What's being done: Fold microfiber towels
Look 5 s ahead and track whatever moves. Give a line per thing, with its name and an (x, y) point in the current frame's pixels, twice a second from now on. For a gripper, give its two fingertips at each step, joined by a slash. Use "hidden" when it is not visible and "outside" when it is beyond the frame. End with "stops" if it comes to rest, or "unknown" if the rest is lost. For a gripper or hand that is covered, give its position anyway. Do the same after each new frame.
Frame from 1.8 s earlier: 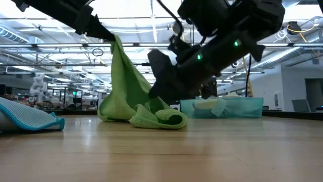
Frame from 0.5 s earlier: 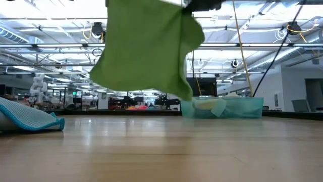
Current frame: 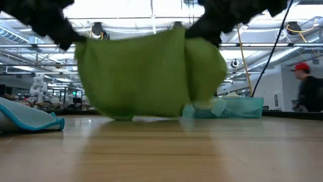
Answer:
green microfiber towel: (149, 75) (150, 95) (154, 102) (155, 102) (155, 102) (155, 102) (166, 105) (169, 108) (169, 108) stops
robot's left gripper: (86, 41)/(86, 41) (72, 76)/(72, 76) (79, 77)/(79, 77) (85, 74)/(84, 73) (84, 73)/(83, 73) (85, 73)/(85, 72) (82, 70)/(82, 70) (82, 68)/(82, 67) (82, 68)/(81, 67) (83, 66)/(82, 66) (83, 79)/(82, 78)
robot's right gripper: (181, 36)/(181, 36) (183, 66)/(183, 70) (241, 67)/(235, 77) (243, 104)/(238, 106) (273, 120)/(269, 118) (225, 131)/(230, 128) (270, 141)/(270, 140) (299, 120)/(293, 114) (312, 111)/(287, 97) (281, 118)/(272, 107) (284, 117)/(284, 116)

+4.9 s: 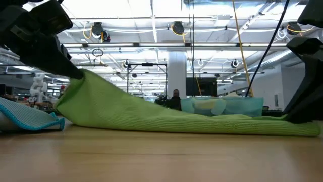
green microfiber towel: (169, 113) (164, 97) (166, 94) (169, 106) (171, 114) (172, 116) (173, 120) (174, 122) (175, 122) (177, 122) (179, 121)
robot's left gripper: (83, 77)/(82, 77) (61, 68)/(61, 67) outside (47, 72)/(46, 72) (56, 81)/(55, 81) (73, 95)/(73, 95) (79, 96)/(78, 96) (88, 80)/(84, 79) (91, 85)/(86, 84) (106, 117)/(105, 119) (119, 93)/(120, 95)
robot's right gripper: (283, 117)/(282, 116) (290, 69)/(289, 69) (308, 24)/(307, 25) (295, 80)/(295, 80) (274, 97)/(274, 97) (260, 104)/(260, 104) (258, 104)/(258, 104) (256, 88)/(258, 90) (204, 81)/(205, 85) (216, 125)/(216, 125) (206, 111)/(206, 111)

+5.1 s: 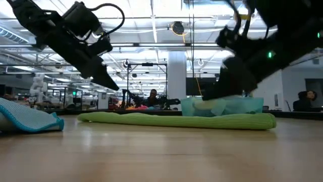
robot's left gripper: (119, 89)/(119, 89) (92, 107)/(93, 108) (88, 104)/(92, 104) (91, 95)/(94, 95) (86, 106)/(92, 104) (70, 119)/(88, 111) (69, 119)/(85, 112) (68, 119)/(89, 110) (74, 118)/(94, 106) (82, 121)/(96, 111) (92, 123)/(96, 122)
robot's right gripper: (204, 102)/(204, 102) (189, 82)/(189, 82) (168, 98)/(168, 98) (162, 94)/(162, 94) (163, 99)/(163, 99) (163, 101)/(163, 101) (168, 112)/(168, 112) (151, 88)/(152, 90) (143, 76)/(145, 79) (139, 64)/(141, 68) (123, 82)/(126, 86)

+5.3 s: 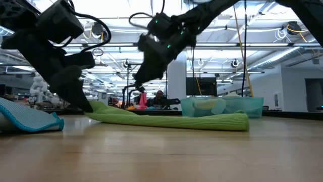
green microfiber towel: (168, 119) (158, 119) (155, 119) (157, 119) (158, 119) (154, 121) (156, 122) (160, 123) (163, 124) (163, 124) (160, 118)
robot's left gripper: (91, 113)/(91, 113) (84, 115)/(83, 115) (86, 114)/(85, 114) (91, 110)/(90, 111) (94, 108)/(93, 109) (88, 112)/(88, 113) (109, 100)/(109, 101) (105, 107)/(109, 104) (109, 119)/(121, 114) (122, 119)/(123, 119) (140, 86)/(140, 86)
robot's right gripper: (134, 81)/(136, 85) (122, 79)/(126, 84) (114, 92)/(121, 97) (114, 102)/(122, 106) (113, 115)/(119, 118) (128, 124)/(128, 124) (145, 98)/(151, 100) (156, 92)/(161, 92) (156, 94)/(159, 95) (162, 96)/(163, 99) (169, 100)/(170, 103)

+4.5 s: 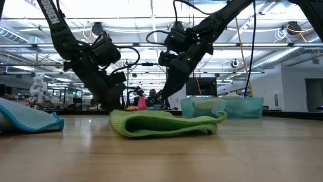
green microfiber towel: (163, 124) (160, 118) (159, 111) (158, 107) (159, 105) (159, 103) (159, 102) (159, 102) (160, 104) stops
robot's left gripper: (122, 119)/(123, 119) (140, 86)/(140, 86) (144, 77)/(144, 77) (143, 63)/(143, 63) (143, 70)/(143, 70) (145, 62)/(145, 62) (145, 55)/(145, 54) (147, 48)/(147, 47) (170, 62)/(170, 62) (163, 68)/(163, 68) (161, 73)/(161, 73)
robot's right gripper: (162, 96)/(163, 99) (169, 100)/(170, 103) (192, 100)/(191, 105) (206, 84)/(206, 92) (190, 82)/(185, 88) (186, 100)/(185, 103) (205, 111)/(199, 113) (199, 126)/(198, 127) (196, 123)/(195, 124) (203, 102)/(200, 105) (184, 76)/(186, 88)

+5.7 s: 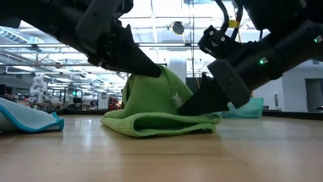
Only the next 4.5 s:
green microfiber towel: (159, 107) (160, 109) (160, 112) (160, 112) (161, 113) (162, 117) stops
robot's left gripper: (160, 73)/(160, 73) (152, 81)/(152, 81) (148, 89)/(148, 89) (151, 90)/(152, 89) (148, 94)/(149, 94) (151, 88)/(151, 87) (148, 79)/(145, 66) (102, 85)/(114, 79) (152, 101)/(164, 92) (142, 75)/(152, 68)
robot's right gripper: (179, 114)/(185, 111) (195, 99)/(194, 99) (198, 89)/(195, 94) (164, 98)/(176, 95) (180, 106)/(187, 94) (213, 113)/(209, 104) (242, 79)/(229, 78) (222, 72)/(213, 75) (215, 74)/(207, 77) (215, 76)/(207, 78)

